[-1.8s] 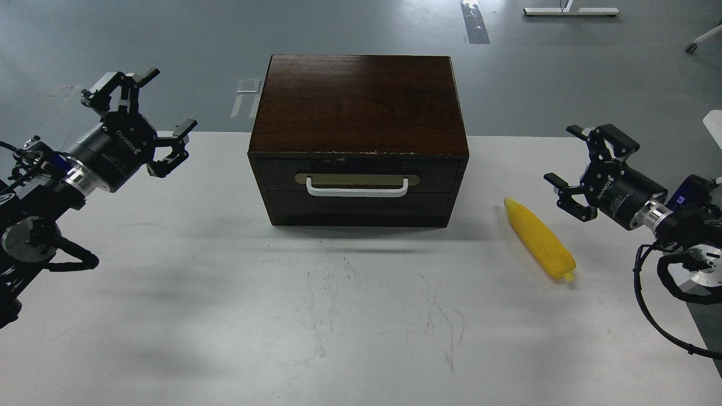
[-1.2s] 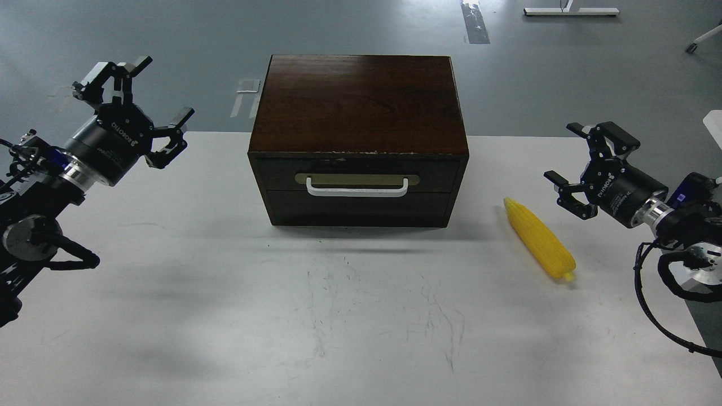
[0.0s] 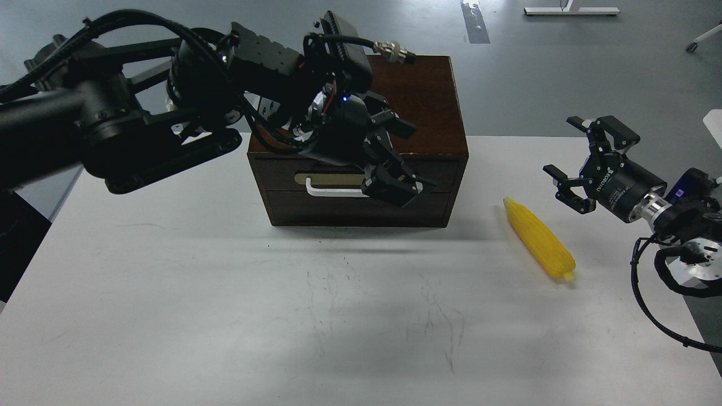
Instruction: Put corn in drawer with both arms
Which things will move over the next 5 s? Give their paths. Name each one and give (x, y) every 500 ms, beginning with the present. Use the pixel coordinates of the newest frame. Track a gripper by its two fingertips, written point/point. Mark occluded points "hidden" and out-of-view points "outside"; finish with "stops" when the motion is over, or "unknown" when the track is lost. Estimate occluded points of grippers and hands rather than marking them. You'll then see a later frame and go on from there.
wooden drawer with white handle: (358, 177) (358, 177) (358, 177) (358, 180) (359, 187) (358, 199) (358, 210) stops
robot's left gripper: (432, 188)/(414, 137) (385, 226)/(381, 174) (368, 230)/(362, 181) (359, 240)/(353, 193) (372, 266)/(371, 216) (383, 298)/(388, 244) (384, 299)/(392, 243) (419, 282)/(420, 221) outside outside/(219, 54) (152, 32)/(188, 82)
robot's right gripper: (571, 120)/(548, 164) (569, 120)/(545, 164) (569, 121)/(546, 165) (569, 123)/(546, 167) (569, 123)/(546, 167) (570, 124)/(546, 168) (568, 124)/(545, 167) (565, 124)/(542, 168) (567, 126)/(544, 169) (575, 125)/(554, 169) (573, 163)/(594, 189)

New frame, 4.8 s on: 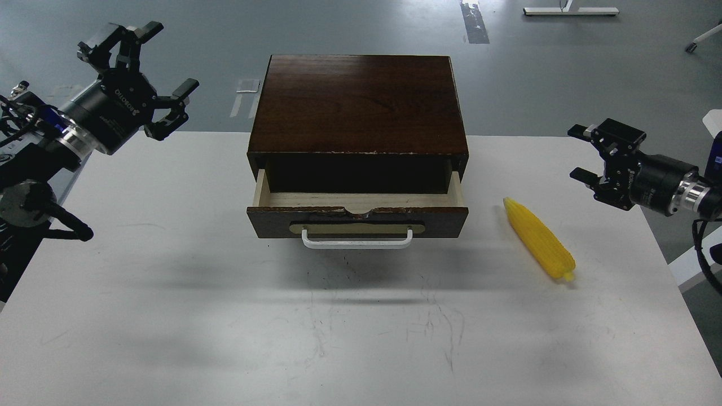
yellow corn cob: (540, 239) (540, 239) (541, 237) (540, 207) (444, 166) (340, 132) (330, 161) (346, 177) (353, 193) (359, 194) (359, 194)
robot's left gripper: (149, 23)/(186, 75) (155, 33)/(192, 84) (158, 33)/(194, 84) (159, 33)/(194, 84) (158, 30)/(194, 81) (142, 21)/(179, 74) (140, 21)/(178, 74) (140, 21)/(178, 74) (141, 21)/(179, 73) (143, 21)/(181, 73) (156, 18)/(196, 70)
robot's right gripper: (573, 132)/(577, 171) (569, 220)/(603, 225) (534, 242)/(549, 241) (542, 215)/(545, 215) (456, 75)/(459, 72) (347, 125)/(348, 120) (354, 173)/(355, 162) (363, 192)/(367, 167) (358, 193)/(365, 148) (348, 47)/(386, 20) (497, 10)/(494, 56)

